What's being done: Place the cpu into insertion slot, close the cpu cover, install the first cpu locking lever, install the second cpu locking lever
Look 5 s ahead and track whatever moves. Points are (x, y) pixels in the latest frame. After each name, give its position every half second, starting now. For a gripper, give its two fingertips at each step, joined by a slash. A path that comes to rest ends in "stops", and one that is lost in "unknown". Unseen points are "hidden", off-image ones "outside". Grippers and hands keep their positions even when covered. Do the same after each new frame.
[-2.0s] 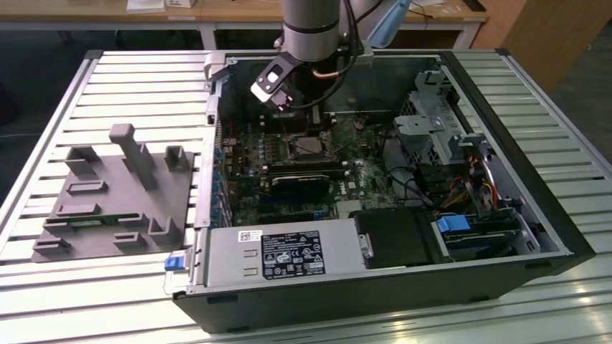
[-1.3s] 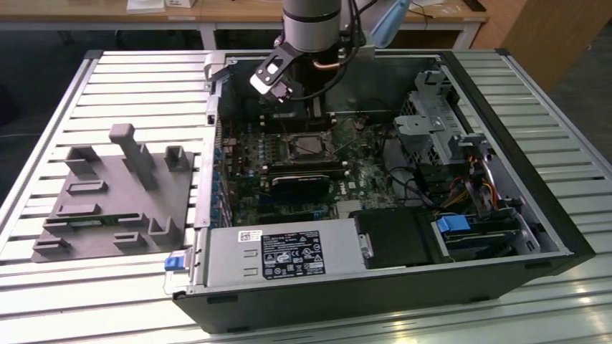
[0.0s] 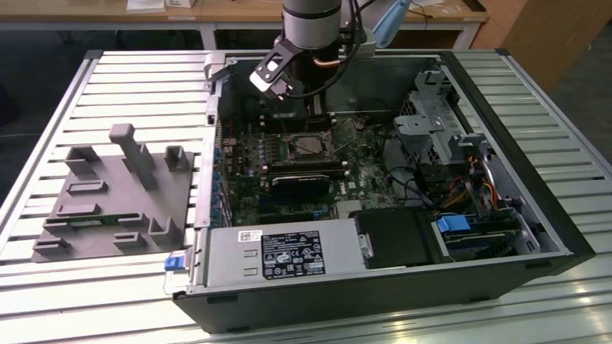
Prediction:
gripper: (314, 133)/(314, 133) (314, 133)/(314, 133) (317, 133)/(317, 132) (318, 132)/(318, 131) (318, 130)/(318, 130) (322, 130)/(322, 130) (329, 130)/(329, 130) (336, 130)/(336, 129) (343, 129)/(343, 129) (350, 129)/(350, 129) (357, 128)/(357, 128)

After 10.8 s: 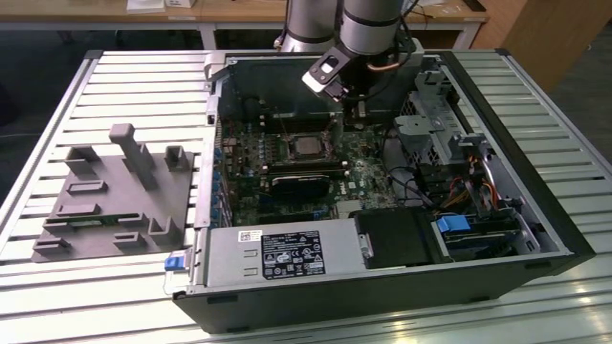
metal cpu locking lever: (338, 140) (334, 139) (330, 138) (328, 138) (326, 139) (324, 140) (322, 141) (320, 143) (318, 145) stops
gripper: (346, 135)/(346, 134) (339, 135)/(339, 135) (334, 135)/(334, 135) (331, 135)/(331, 135) (328, 136)/(328, 135) (324, 137)/(324, 136) (320, 138)/(320, 138) (317, 140)/(317, 140) (314, 142)/(314, 142) (311, 145)/(311, 144) (309, 146)/(309, 146)

